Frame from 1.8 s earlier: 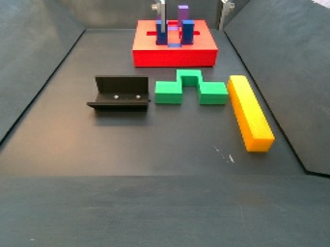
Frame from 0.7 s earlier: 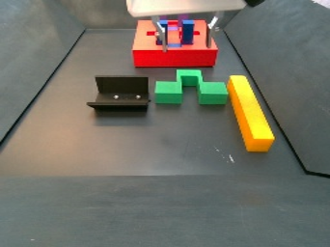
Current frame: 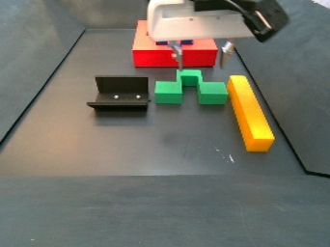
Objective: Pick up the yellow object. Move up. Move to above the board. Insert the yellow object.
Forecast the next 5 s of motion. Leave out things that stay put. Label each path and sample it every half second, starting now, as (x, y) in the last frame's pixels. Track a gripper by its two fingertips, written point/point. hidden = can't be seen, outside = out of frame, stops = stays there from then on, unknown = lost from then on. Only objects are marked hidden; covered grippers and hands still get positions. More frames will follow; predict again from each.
gripper: (180, 68)/(218, 67) (197, 79)/(237, 80) (216, 86)/(259, 88) (225, 91)/(268, 93) (230, 94)/(271, 96) (230, 97)/(269, 99) (229, 100)/(267, 101) (224, 102)/(263, 103) (222, 106)/(261, 107) (223, 107)/(261, 108) (233, 107)/(251, 107)

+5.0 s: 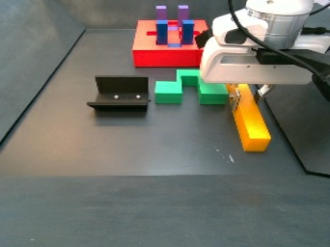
yellow bar: (247, 112) (245, 113) (248, 116) (251, 105) (254, 94) hidden hidden hidden hidden hidden hidden
gripper: (233, 107)/(251, 107) (232, 107)/(249, 108) (234, 109)/(251, 110) (233, 108)/(251, 108) (239, 85)/(258, 86) (269, 0)/(296, 1) outside outside outside outside outside

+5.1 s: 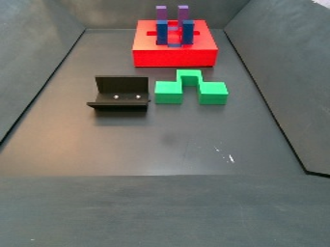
yellow bar: hidden hidden (161, 1) (165, 4) (170, 7) (171, 10) (172, 12) (176, 13) stops
gripper: outside outside outside outside outside/(176, 0) (164, 4)/(177, 4) (162, 8)/(175, 8) (167, 8)/(180, 8) stops

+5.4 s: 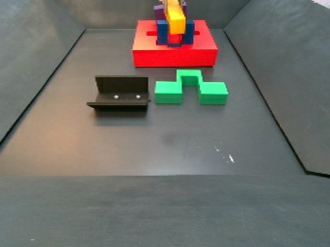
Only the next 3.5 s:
yellow bar: (175, 16) (175, 19) (175, 22) (174, 26) (174, 28) stops
gripper: (165, 11)/(178, 10) (166, 18)/(178, 17) (166, 20)/(178, 20) (166, 23)/(178, 22) (166, 26)/(178, 25) stops

